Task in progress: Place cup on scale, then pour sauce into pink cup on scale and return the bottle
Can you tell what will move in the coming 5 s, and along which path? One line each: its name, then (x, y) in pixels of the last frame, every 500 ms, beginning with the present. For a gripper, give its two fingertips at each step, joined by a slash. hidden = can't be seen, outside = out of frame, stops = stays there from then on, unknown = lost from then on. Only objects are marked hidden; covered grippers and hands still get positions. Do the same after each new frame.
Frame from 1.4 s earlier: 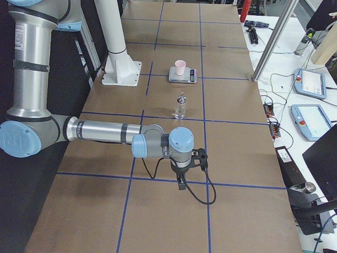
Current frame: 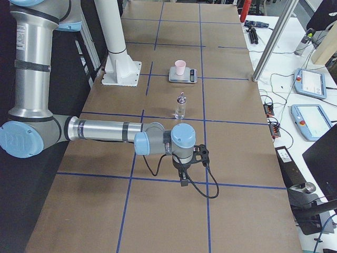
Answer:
robot's right gripper: (179, 165)/(183, 183) (180, 163)/(183, 181) (179, 158)/(182, 175) (178, 157)/(182, 174) (179, 157)/(183, 175) (179, 157)/(183, 175) (178, 158)/(182, 176) (178, 160)/(182, 177) stops

